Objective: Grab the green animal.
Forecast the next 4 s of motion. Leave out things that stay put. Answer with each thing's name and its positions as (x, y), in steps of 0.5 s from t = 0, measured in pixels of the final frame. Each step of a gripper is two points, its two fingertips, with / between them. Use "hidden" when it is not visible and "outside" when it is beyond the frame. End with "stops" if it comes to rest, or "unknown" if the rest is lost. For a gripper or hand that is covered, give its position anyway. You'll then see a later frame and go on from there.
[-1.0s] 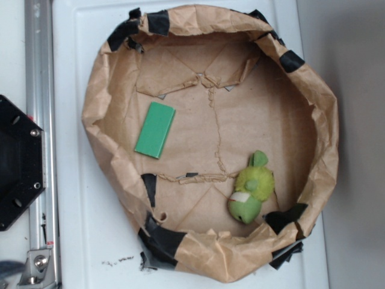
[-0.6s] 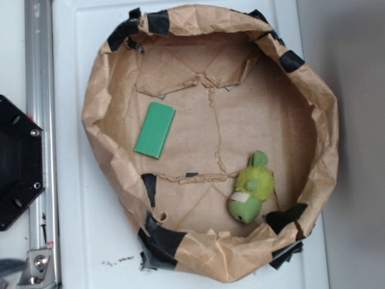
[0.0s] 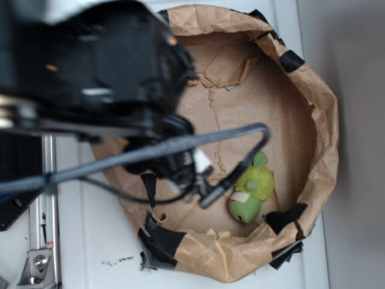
green plush animal: (251, 189) (252, 189) (257, 190) (252, 194) (251, 194) (260, 197) (254, 197) (227, 194) (200, 191)
black robot gripper: (150, 151)/(161, 111) (236, 174)/(248, 132) (256, 199)/(268, 160) (228, 176)/(243, 134) (202, 135)/(223, 93) (239, 181)/(255, 142) (253, 207)/(264, 172) (230, 204)/(240, 172) (208, 202)/(215, 172)

